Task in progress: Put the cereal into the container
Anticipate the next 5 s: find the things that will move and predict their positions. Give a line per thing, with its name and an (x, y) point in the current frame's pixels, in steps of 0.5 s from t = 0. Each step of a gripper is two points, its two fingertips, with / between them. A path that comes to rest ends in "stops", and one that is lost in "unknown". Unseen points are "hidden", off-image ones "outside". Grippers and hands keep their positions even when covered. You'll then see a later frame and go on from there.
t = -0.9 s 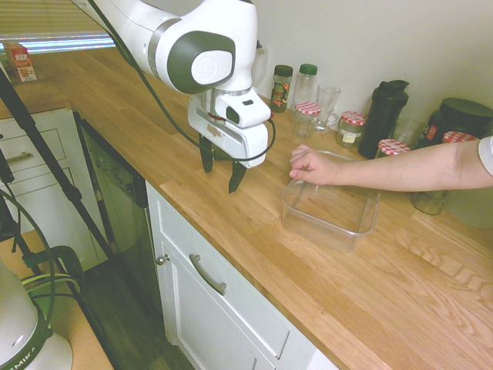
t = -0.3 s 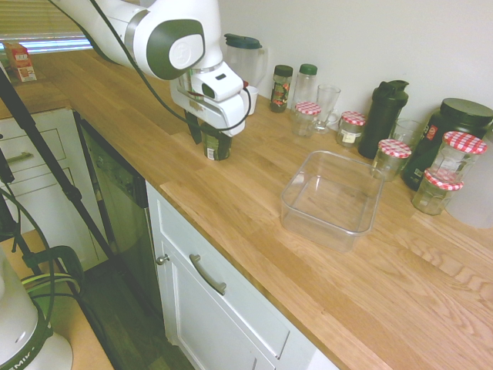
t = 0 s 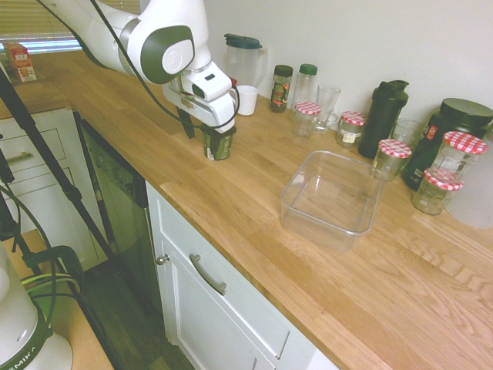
green cereal cup: (218, 142) (218, 142) (218, 142) (219, 141) (222, 142) (235, 135) (278, 114) (329, 125) (340, 164) (336, 185) (332, 198)
gripper: (214, 151)/(192, 136) (212, 149)/(190, 137) (219, 151)/(197, 141) (228, 151)/(208, 141) (232, 152)/(212, 141) (238, 150)/(221, 139) (283, 121)/(266, 109) (341, 132)/(320, 119) (355, 175)/(333, 159) (344, 208)/(324, 191) (341, 214)/(322, 196)

